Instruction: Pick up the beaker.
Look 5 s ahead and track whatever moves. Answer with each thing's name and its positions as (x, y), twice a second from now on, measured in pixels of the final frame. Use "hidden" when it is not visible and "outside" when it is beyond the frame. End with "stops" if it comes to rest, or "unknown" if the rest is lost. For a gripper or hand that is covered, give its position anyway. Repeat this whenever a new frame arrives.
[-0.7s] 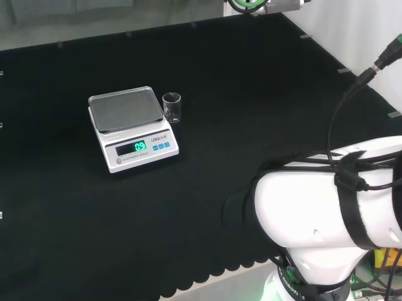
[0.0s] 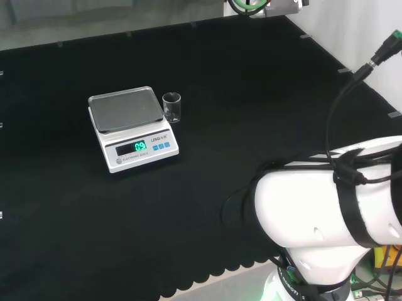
robot's hand: outside outside outside (198, 13) (194, 14) (175, 35) (168, 46) (166, 61) (171, 76) (171, 84) (170, 89)

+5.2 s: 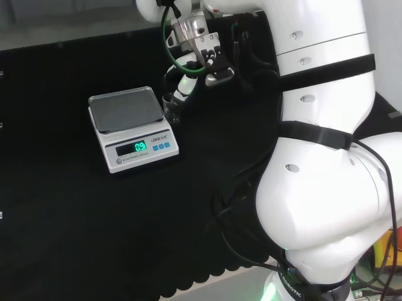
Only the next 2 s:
robot's hand: (170, 91) (166, 97) (167, 101) (173, 104) (182, 100)

